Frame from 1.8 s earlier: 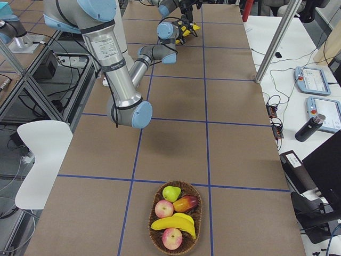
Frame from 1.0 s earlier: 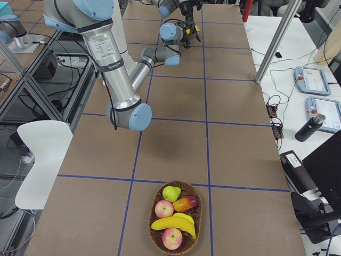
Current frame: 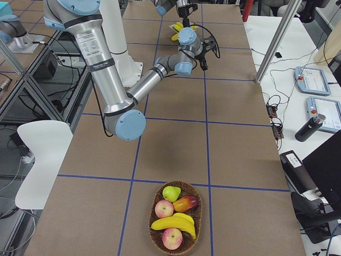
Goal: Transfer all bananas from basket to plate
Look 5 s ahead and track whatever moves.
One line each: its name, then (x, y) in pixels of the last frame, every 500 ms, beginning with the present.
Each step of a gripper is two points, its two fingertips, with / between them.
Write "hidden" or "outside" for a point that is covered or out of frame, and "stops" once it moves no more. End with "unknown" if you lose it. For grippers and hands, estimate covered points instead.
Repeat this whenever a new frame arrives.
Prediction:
robot's left gripper: (188, 34)/(189, 34) (185, 31)/(185, 32) (184, 26)/(184, 28) (186, 25)/(187, 28) (187, 25)/(188, 30) (188, 22)/(187, 28) (186, 21)/(185, 26) stops
robot's right gripper: (204, 57)/(208, 70) (210, 77)/(215, 90) (211, 89)/(217, 102) (211, 90)/(217, 104) (211, 90)/(217, 104) (213, 99)/(219, 113) (211, 133)/(219, 148) (201, 178)/(210, 196) (196, 205)/(201, 225) (191, 216)/(193, 234) (187, 223)/(189, 241)

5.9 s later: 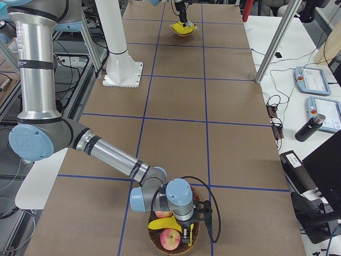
yellow banana: (173, 225) (172, 225) (172, 225) (172, 225) (176, 223) (182, 220) (188, 218) (195, 213) (199, 209) (199, 207) (199, 205)
pink-red apple: (170, 239) (169, 239) (168, 238) (169, 239) (170, 239) (172, 240) (174, 241) (176, 240) stops
robot's right gripper: (186, 220)/(185, 239) (184, 221)/(183, 237) (183, 220)/(182, 235) (183, 221)/(182, 233) (188, 215)/(187, 226) (193, 210)/(193, 221) (197, 208)/(197, 219) (200, 203)/(200, 214) (205, 200)/(206, 210) (203, 198)/(203, 209) (201, 195)/(201, 205)

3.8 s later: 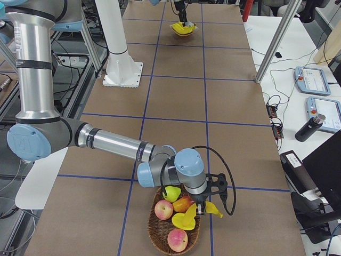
yellow banana: (199, 210) (199, 207) (199, 205) (199, 204) (198, 202) (202, 198) (212, 188) (222, 178) (228, 161) (229, 131) (229, 102)
robot's right gripper: (204, 201)/(204, 211) (204, 199)/(205, 209) (201, 196)/(202, 206) (198, 193)/(198, 204) (199, 193)/(199, 203) (200, 192)/(200, 203) (209, 187)/(209, 198) (223, 174)/(224, 184) (237, 150)/(238, 160) (240, 116)/(241, 125) (230, 83)/(230, 91)

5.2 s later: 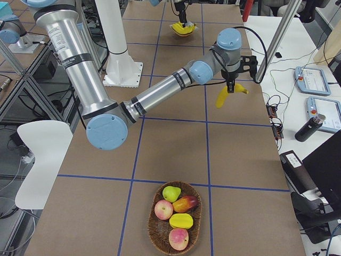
yellow banana: (229, 91) (219, 77) (208, 63) (198, 51) (191, 48) (184, 45) (179, 41) (178, 40) (177, 38) stops
robot's left gripper: (188, 22)/(186, 26) (192, 23)/(190, 25) (189, 25)/(185, 23) (184, 30)/(178, 26) (183, 34)/(175, 28) (184, 36)/(176, 28) (182, 36)/(173, 29) (179, 38)/(171, 30) (177, 39)/(168, 31) (173, 41)/(164, 32) (171, 42)/(163, 34)
robot's right gripper: (227, 74)/(226, 81) (217, 57)/(217, 63) (207, 48)/(208, 55) (200, 45)/(202, 52) (192, 40)/(194, 47) (184, 37)/(186, 44) (179, 35)/(181, 41) (177, 33)/(180, 40) (177, 30)/(180, 37) stops

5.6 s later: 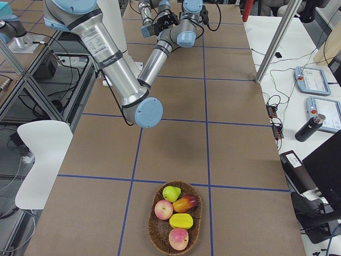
yellow banana: (176, 37) (173, 36) (173, 34) (181, 26) (188, 19) (188, 13) (188, 7) (190, 4) (193, 4) (192, 8) (189, 14)
robot's left gripper: (163, 47)/(160, 43) (162, 45)/(159, 41) (165, 47)/(163, 43) (178, 43)/(175, 41) (182, 29)/(180, 28) (184, 15)/(182, 16) (185, 10)/(182, 11) (191, 5)/(188, 8) (195, 6)/(192, 8) (195, 11)/(191, 12) (192, 13)/(188, 14)
robot's right gripper: (182, 29)/(184, 36) (191, 25)/(195, 42) (207, 42)/(209, 58) (225, 76)/(226, 92) (221, 124)/(226, 140) (208, 156)/(217, 173) (202, 170)/(210, 187) (201, 170)/(209, 188) stops

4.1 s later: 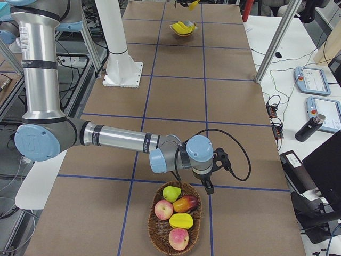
yellow banana: (194, 4) (191, 10) (188, 15) (186, 20) (185, 23) (185, 25) stops
robot's left gripper: (196, 8)/(192, 10) (194, 11)/(190, 12) (191, 14)/(187, 15) (190, 16)/(186, 17) (191, 16)/(184, 17) (190, 17)/(181, 19) (191, 10)/(183, 15) (190, 3)/(186, 8) outside/(188, 1) outside outside
robot's right gripper: (200, 171)/(208, 189) (200, 171)/(208, 190) (200, 171)/(208, 190) (200, 172)/(208, 191) (200, 173)/(207, 193) (200, 174)/(207, 193) (199, 174)/(206, 194) (197, 176)/(204, 195) (196, 177)/(202, 196) (195, 178)/(200, 198) (197, 173)/(199, 194)

